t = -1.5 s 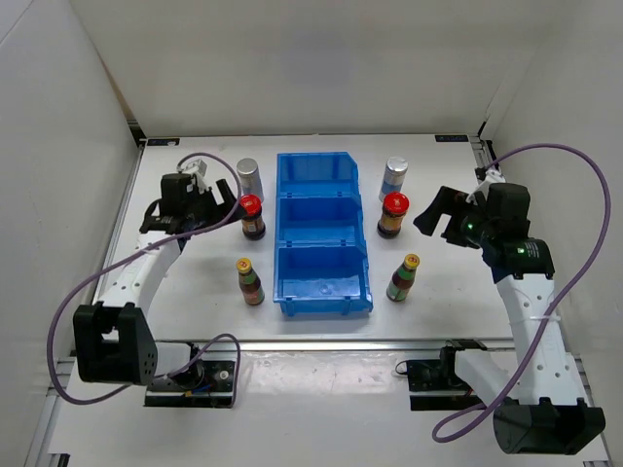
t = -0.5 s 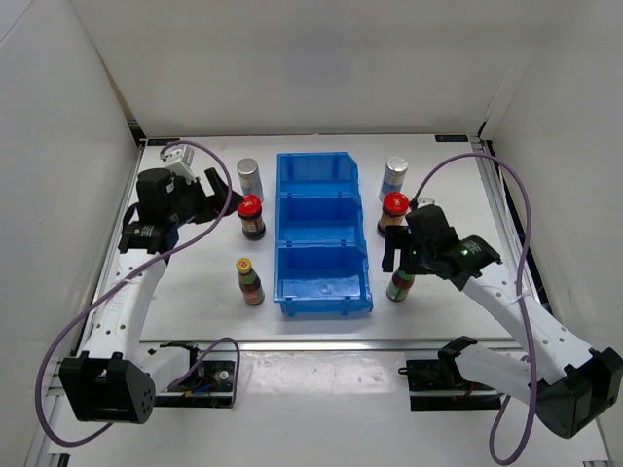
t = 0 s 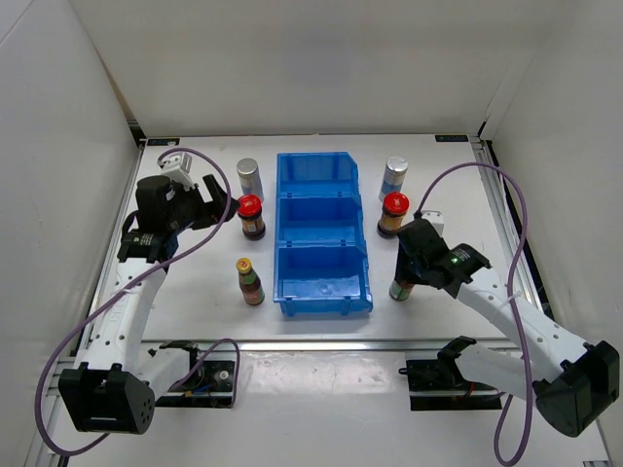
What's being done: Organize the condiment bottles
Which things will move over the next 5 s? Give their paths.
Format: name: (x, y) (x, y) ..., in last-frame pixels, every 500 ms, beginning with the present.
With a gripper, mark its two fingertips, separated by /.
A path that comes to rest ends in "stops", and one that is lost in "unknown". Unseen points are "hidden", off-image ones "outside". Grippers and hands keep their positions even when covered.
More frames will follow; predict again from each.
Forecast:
green-label bottle with yellow cap: (403, 277) (380, 270) (358, 263) (349, 265) stops
red-label bottle with yellow cap: (249, 282) (249, 282) (249, 282) (249, 282) (249, 282) (249, 282) (249, 282) (248, 281) (253, 265) (275, 228) (297, 262)
robot's left gripper: (210, 209)/(238, 203) (209, 212)/(237, 206) (206, 211)/(235, 206) (207, 210)/(236, 207) (223, 230)/(250, 233) (230, 264)/(258, 259) (225, 269)/(256, 263) (226, 265)/(256, 262) (235, 259)/(251, 259) (256, 206)/(273, 208) (298, 244)/(313, 249)
robot's right gripper: (401, 272)/(418, 274) (400, 256)/(418, 256) (350, 251)/(367, 246) (344, 261)/(360, 256) (337, 242)/(373, 234) (342, 229)/(378, 221) (342, 229)/(379, 220) (346, 226)/(383, 219) (352, 229)/(389, 222) (375, 215)/(413, 213) (392, 211)/(431, 213)

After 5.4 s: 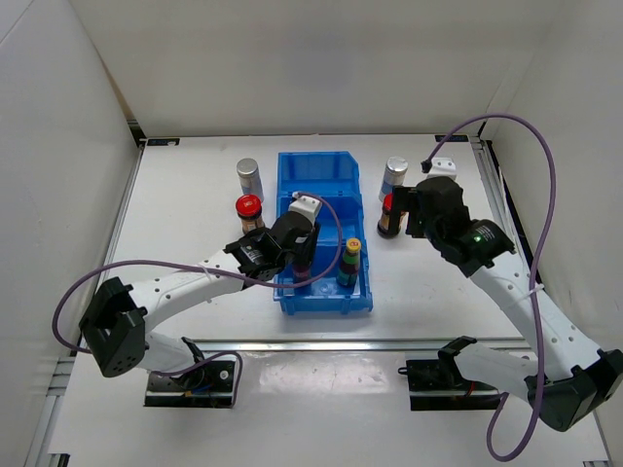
red-lidded sauce jar: (392, 215) (392, 215) (392, 215) (392, 215) (389, 206) (368, 175) (344, 197) (344, 212) stops
robot's left gripper: (299, 242)/(314, 247) (288, 232)/(320, 243) (245, 187)/(285, 195) (195, 213)/(233, 214) (189, 219)/(226, 219) (190, 219)/(228, 220) (192, 221)/(229, 221) (193, 221)/(230, 221) (202, 216)/(238, 217) (222, 199)/(255, 200) (229, 200)/(260, 199)
robot's right gripper: (393, 217)/(431, 218) (402, 212)/(440, 215) (388, 202)/(422, 206) (378, 210)/(408, 213) (383, 213)/(408, 213) (356, 172)/(382, 168) (335, 204)/(358, 197) (334, 216)/(356, 209) (331, 202)/(362, 194) (344, 171)/(379, 164) (354, 186)/(389, 181)

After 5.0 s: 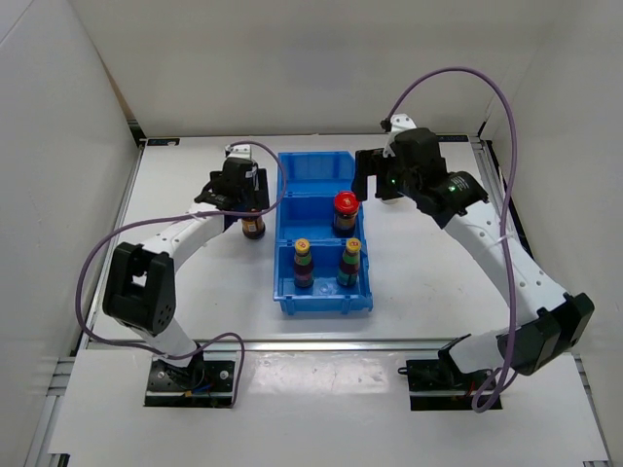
red-lidded sauce jar: (251, 217) (248, 219) (261, 181) (300, 202) (298, 215) stops
silver-capped shaker: (393, 180) hidden (393, 180) (393, 180) (393, 180) (393, 180) (393, 180) (393, 181) (366, 160) (348, 155) (344, 167)
robot's left gripper: (229, 200)/(260, 199) (234, 204)/(258, 203) (244, 166)/(270, 168) (289, 180)/(314, 186) (290, 201)/(313, 208) (283, 180)/(314, 188) (212, 179)/(249, 183) (201, 216)/(236, 218) (199, 212)/(235, 212) stops
robot's right gripper: (353, 186)/(388, 180) (357, 190)/(392, 184) (367, 188)/(403, 183) (376, 189)/(412, 186) (382, 190)/(419, 188) (387, 178)/(422, 179) (385, 163)/(415, 167) (383, 171)/(402, 173) (364, 154)/(384, 152) (337, 152)/(356, 147) (329, 168)/(352, 161)

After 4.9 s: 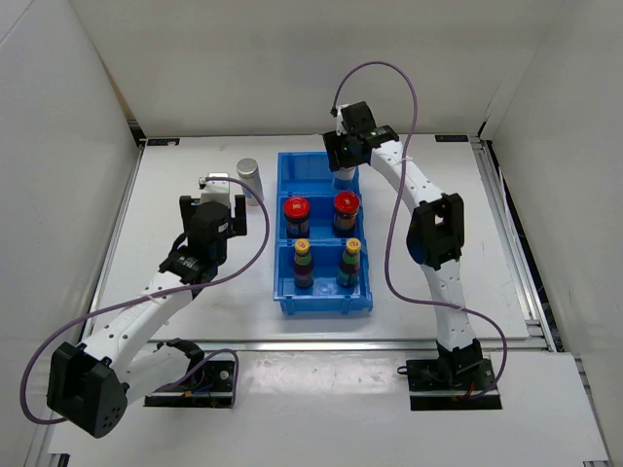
silver-capped shaker: (250, 181) (250, 181) (250, 181) (250, 181) (250, 180) (276, 149) (298, 159) (303, 170) stops
robot's left gripper: (199, 211)/(235, 211) (192, 205)/(227, 202) (209, 163)/(242, 161) (227, 170)/(257, 169) (238, 171)/(258, 171) (249, 136)/(271, 137) (294, 146)/(315, 151) (288, 161)/(315, 168) (276, 118)/(309, 125) (196, 179)/(236, 184) unknown
robot's right gripper: (331, 168)/(351, 162) (330, 151)/(360, 144) (361, 139)/(396, 133) (359, 174)/(391, 167) (360, 175)/(392, 166) (369, 192)/(402, 184) (374, 202)/(407, 195) (380, 207)/(415, 202) (385, 207)/(421, 205) (396, 205)/(432, 208) unknown

